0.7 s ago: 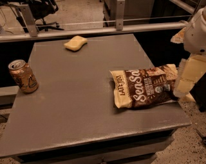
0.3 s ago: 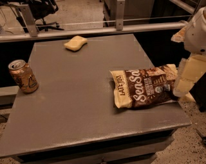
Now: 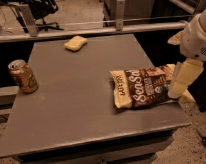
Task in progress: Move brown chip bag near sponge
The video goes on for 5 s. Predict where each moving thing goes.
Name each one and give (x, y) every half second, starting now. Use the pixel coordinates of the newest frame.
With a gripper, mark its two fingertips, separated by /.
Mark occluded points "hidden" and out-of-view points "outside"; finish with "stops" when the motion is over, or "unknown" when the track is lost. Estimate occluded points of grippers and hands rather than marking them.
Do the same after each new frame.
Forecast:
brown chip bag: (150, 86) (150, 86) (151, 82) (152, 75) (153, 68) (153, 70) (141, 63) (123, 53) (114, 44) (111, 37) (109, 38)
robot gripper: (172, 96)/(168, 42) (157, 100)/(158, 53) (152, 93)/(154, 57) (151, 81)/(153, 58) (151, 68)/(153, 59) (150, 69)/(152, 61) (139, 63)/(141, 55) (122, 53)/(124, 46) (113, 43)/(115, 38) (108, 37)/(110, 32) (106, 38)/(108, 33)

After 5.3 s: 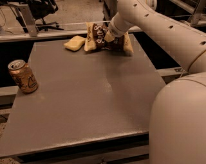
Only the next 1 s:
robot gripper: (105, 40)/(107, 35) (102, 46)/(105, 35) (96, 53)/(104, 28)

